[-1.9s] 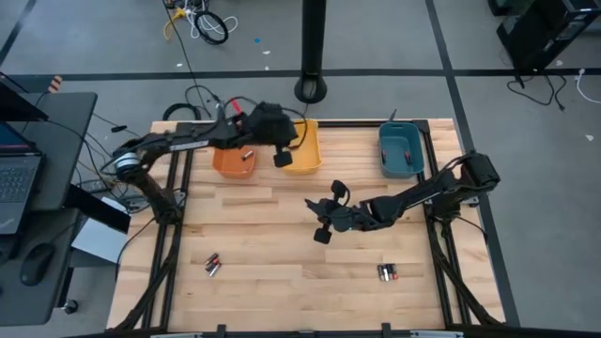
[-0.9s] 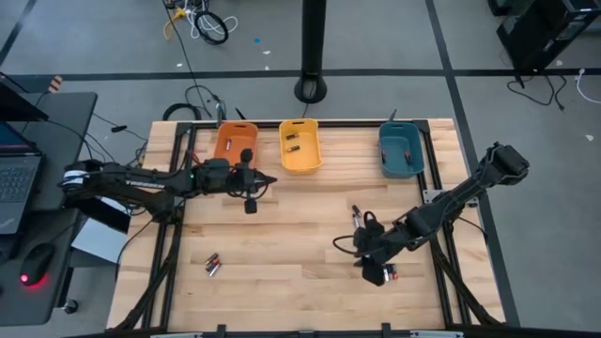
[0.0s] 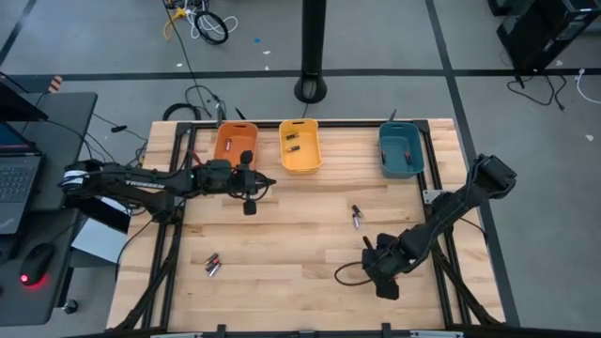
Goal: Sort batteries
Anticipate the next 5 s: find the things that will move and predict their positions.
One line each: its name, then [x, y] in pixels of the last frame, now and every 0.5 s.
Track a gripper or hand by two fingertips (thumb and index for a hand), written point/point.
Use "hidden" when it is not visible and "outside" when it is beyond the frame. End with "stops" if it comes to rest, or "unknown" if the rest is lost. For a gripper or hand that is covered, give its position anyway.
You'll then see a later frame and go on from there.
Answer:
black battery: hidden hidden hidden hidden hidden [398, 270] [402, 270] [407, 269] [414, 268] [419, 267] [424, 266]
red and black battery: [394, 271] hidden hidden hidden hidden [403, 269] [408, 269] [415, 268] [424, 267] [428, 266] [431, 266]
robot's left gripper: [276, 182]/[276, 182] [276, 182]/[276, 182] [275, 182]/[276, 183] [275, 183]/[275, 183] [275, 182]/[275, 183] [279, 175]/[279, 175] [281, 173]/[281, 180] [289, 174]/[287, 185] [302, 183]/[299, 195] [303, 189]/[301, 193] [301, 184]/[300, 187]
robot's right gripper: [379, 285]/[379, 266] [380, 285]/[378, 266] [382, 284]/[379, 264] [383, 284]/[379, 265] [383, 280]/[380, 265] [360, 245]/[358, 231] [318, 194]/[318, 181] [296, 191]/[296, 178] [294, 191]/[294, 178] [294, 192]/[294, 178] [297, 191]/[299, 173]

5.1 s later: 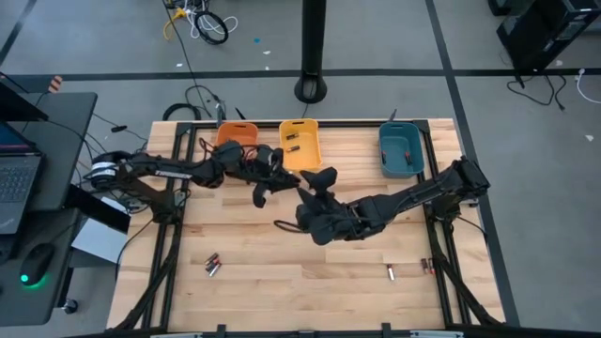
black battery: [298, 182] [280, 160] hidden hidden hidden hidden hidden hidden hidden hidden hidden
human hand: outside outside outside outside outside [257, 335]/[267, 325] [257, 334]/[268, 324] [258, 334]/[268, 322] [261, 335]/[271, 324] [268, 332]/[272, 323] [271, 333]/[274, 325]
robot's left gripper: [300, 180]/[299, 183] [280, 159]/[280, 161] [266, 146]/[268, 148] [287, 139]/[287, 141] [294, 143]/[294, 146] [292, 148]/[292, 150] [289, 148]/[289, 150] [290, 147]/[290, 151] [289, 147]/[289, 150] [293, 151]/[293, 154] [289, 145]/[288, 154]
robot's right gripper: [300, 188]/[303, 171] [320, 182]/[320, 181] [326, 192]/[326, 191] [332, 201]/[332, 201] [337, 211]/[337, 211] stops

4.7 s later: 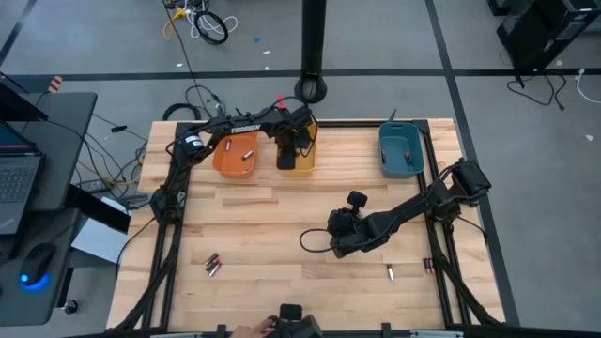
human hand: [271, 330]/[271, 321] [271, 335]/[276, 327] [271, 336]/[279, 330] outside outside outside outside outside outside outside outside
robot's left gripper: [292, 150]/[292, 155] [292, 138]/[291, 146] [310, 136]/[309, 142] [302, 151]/[301, 156] [278, 169]/[278, 174] [275, 173]/[275, 178] [275, 172]/[276, 177] [276, 176]/[276, 181] [276, 181]/[276, 186] stops
robot's right gripper: [336, 212]/[336, 211] [336, 211]/[336, 210] [337, 209]/[337, 209] [337, 222]/[338, 220] [346, 217]/[349, 213] [385, 253]/[389, 241] [390, 261]/[395, 242] [351, 225]/[362, 215] [351, 230]/[360, 223] [345, 226]/[346, 226] [354, 216]/[357, 211]

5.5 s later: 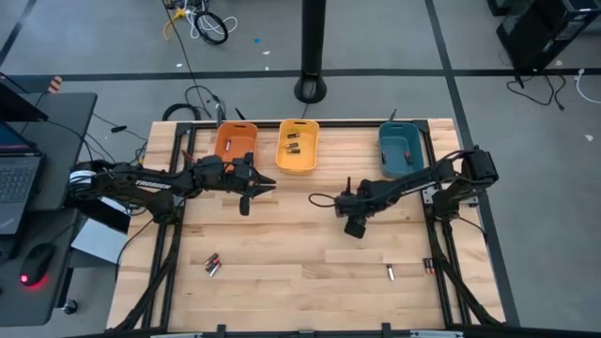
silver battery: hidden hidden hidden [277, 192] [276, 192] [275, 192] [275, 192] [278, 194] [280, 193] [275, 171] [268, 145]
robot's left gripper: [277, 183]/[276, 187] [277, 182]/[276, 187] [277, 181]/[276, 186] [275, 183]/[274, 188] [273, 185]/[270, 193] [276, 184]/[273, 199] [279, 190]/[277, 199] [280, 195]/[279, 199] [280, 192]/[279, 196] [280, 177]/[279, 180] [270, 142]/[271, 145]
robot's right gripper: [355, 218]/[358, 210] [352, 219]/[353, 216] [317, 216]/[318, 213] [277, 195]/[278, 191] [276, 193]/[277, 189] [276, 193]/[276, 189] [275, 193]/[276, 189] [275, 193]/[276, 189] [277, 195]/[279, 185] [284, 194]/[287, 179] [292, 195]/[295, 181]

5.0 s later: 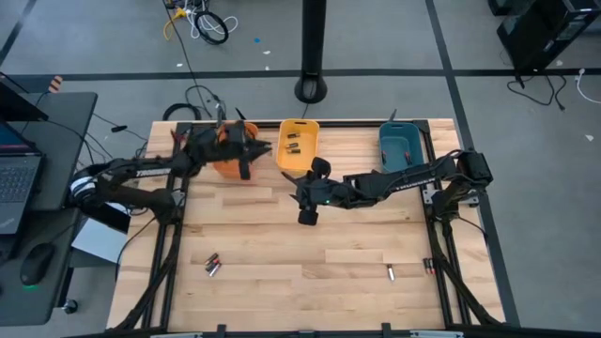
silver battery: [269, 146] hidden hidden hidden hidden [239, 152] stops
robot's left gripper: [271, 144]/[272, 147] [243, 138]/[245, 140] [242, 149]/[244, 151] [244, 136]/[249, 141] [249, 139]/[252, 146] [250, 188]/[250, 191] [233, 238]/[234, 239] [207, 261]/[208, 262] [207, 257]/[211, 262] [206, 258]/[211, 264] [204, 253]/[209, 260]
robot's right gripper: [291, 194]/[295, 180] [299, 199]/[303, 186] [300, 200]/[304, 187] [300, 200]/[304, 187] [302, 198]/[303, 195] [299, 204]/[299, 203] [296, 205]/[296, 204] [295, 213]/[295, 213] stops

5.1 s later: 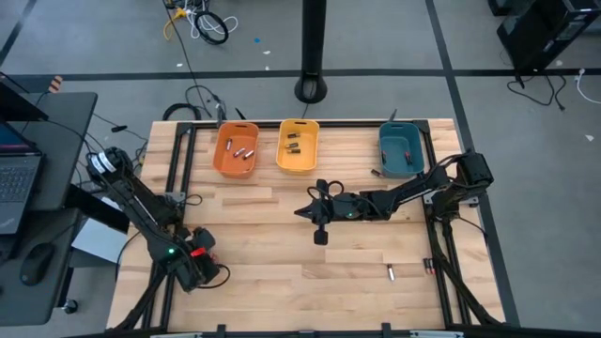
silver battery: hidden [224, 276] [229, 279] [235, 283] [241, 288] [249, 292] [257, 298] [266, 304] [274, 310] [284, 315] [291, 320]
robot's left gripper: [204, 253]/[209, 259] [205, 252]/[208, 256] [213, 242]/[215, 245] [258, 204]/[259, 206] [283, 156]/[284, 158] [295, 154]/[296, 156] [295, 156]/[296, 158] [294, 158]/[295, 161] [294, 149]/[295, 156] [292, 141]/[293, 144] [269, 166]/[269, 167]
robot's right gripper: [295, 213]/[295, 213] [295, 213]/[295, 213] [296, 210]/[296, 209] [300, 206]/[300, 206] [302, 207]/[302, 206] [302, 208]/[302, 208] [302, 208]/[302, 208] [302, 208]/[302, 208] [302, 208]/[302, 208] [307, 204]/[307, 204] [350, 180]/[350, 179]

